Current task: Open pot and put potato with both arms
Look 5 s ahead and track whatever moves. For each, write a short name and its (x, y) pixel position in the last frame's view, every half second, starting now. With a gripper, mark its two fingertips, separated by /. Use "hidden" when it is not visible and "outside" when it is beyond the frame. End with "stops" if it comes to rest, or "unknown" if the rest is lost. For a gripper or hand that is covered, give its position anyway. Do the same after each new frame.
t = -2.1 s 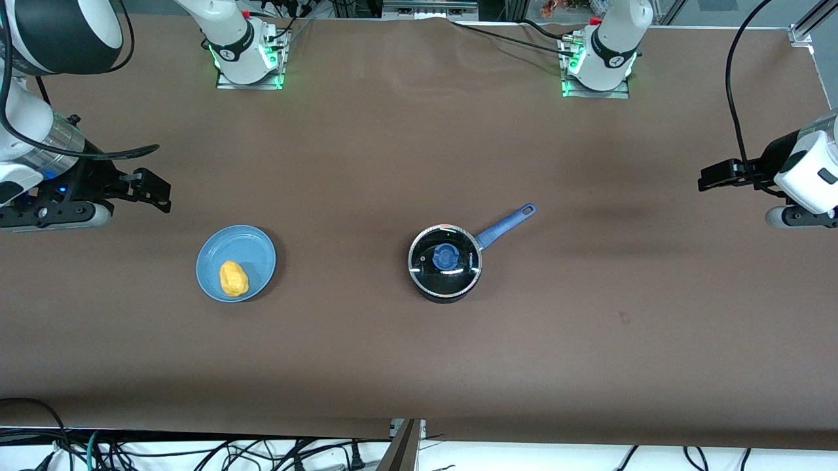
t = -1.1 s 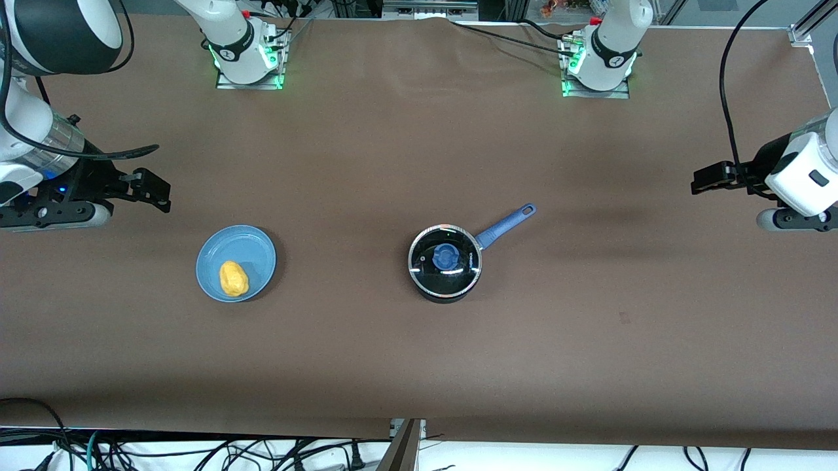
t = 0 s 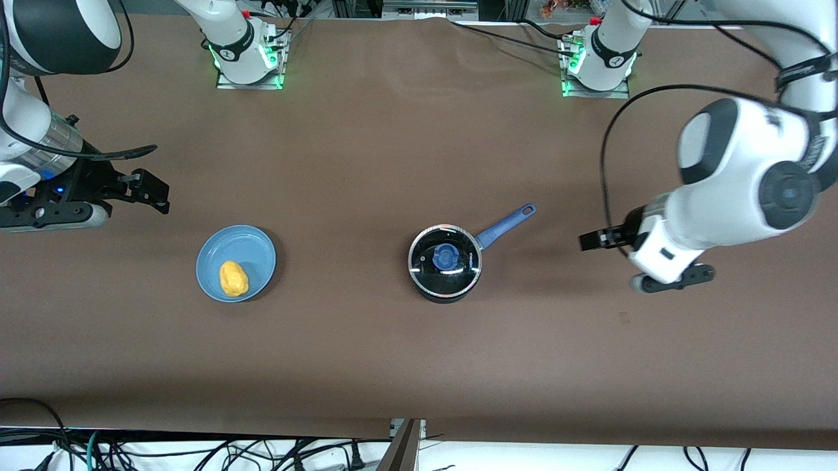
yellow potato: (233, 279) (233, 279) (233, 279) (233, 279) (233, 279) (233, 279) (233, 279) (233, 279) (231, 283) (236, 283) (303, 264)
glass pot lid with blue knob: (444, 260) (444, 260) (444, 260) (444, 260) (444, 260) (444, 260) (444, 260) (444, 260) (449, 259) (496, 274) (600, 296)
robot's left gripper: (581, 245)/(623, 237) (502, 269)/(538, 257) (460, 279)/(498, 270) (433, 265)/(471, 264) (430, 259)/(468, 264) (426, 258)/(464, 263) (429, 259)/(461, 264) (432, 260)/(456, 264) (436, 259)/(460, 263) (485, 270)/(511, 275) (597, 297)/(625, 303)
robot's right gripper: (112, 212)/(164, 209) (112, 212)/(163, 209) (105, 211)/(157, 209) (103, 210)/(154, 209) (105, 211)/(157, 209) (144, 237)/(189, 235) (203, 266)/(241, 262) (212, 273)/(247, 266) (216, 278)/(240, 271) (223, 277)/(243, 272) (297, 254)/(317, 258)

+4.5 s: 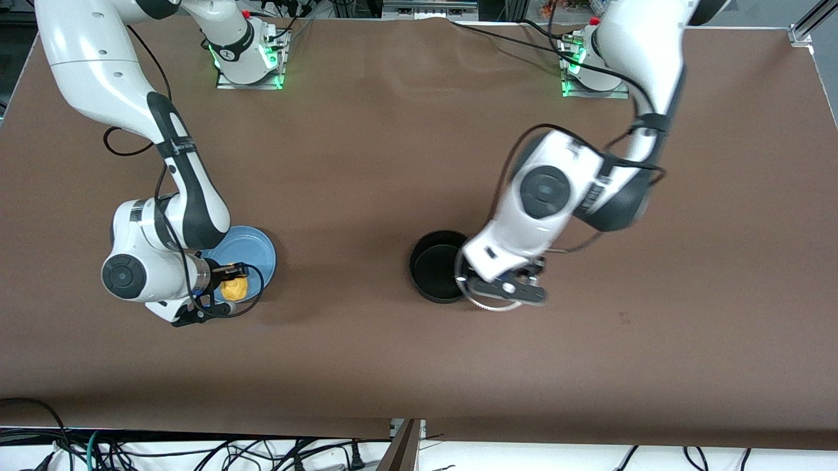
yellow potato: (233, 284) (298, 265) (418, 238) (441, 270) (445, 281) stops
glass pot lid with blue knob: (492, 273) (596, 296) (691, 297) (722, 290) (723, 292) (727, 294) (713, 303) stops
robot's left gripper: (480, 268)/(507, 273) (593, 296)/(621, 303) (694, 299)/(721, 309) (724, 290)/(748, 300) (720, 290)/(742, 300) (724, 291)/(746, 303) (722, 289)/(751, 305) (718, 290)/(750, 306) (702, 286)/(737, 298) (692, 279)/(730, 287) (685, 267)/(726, 272)
robot's right gripper: (222, 277)/(243, 272) (292, 256)/(312, 259) (422, 226)/(440, 236) (440, 216)/(469, 233) (386, 246)/(417, 262) (258, 216)/(301, 226) (125, 167)/(174, 167) (128, 164)/(177, 163) (111, 165)/(161, 163) (99, 167)/(150, 163) (95, 167)/(148, 164)

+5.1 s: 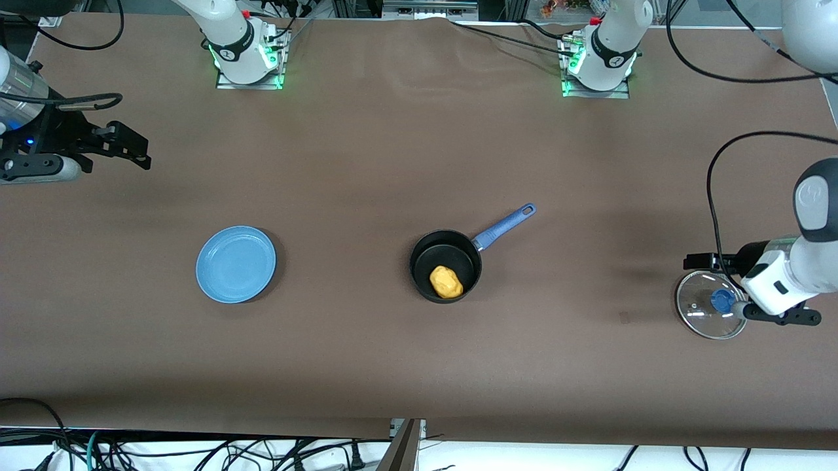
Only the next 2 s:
robot's left gripper: (686, 263)/(728, 267) (695, 220)/(746, 223) (699, 169)/(751, 171) (698, 162)/(749, 162) (696, 163)/(747, 163)

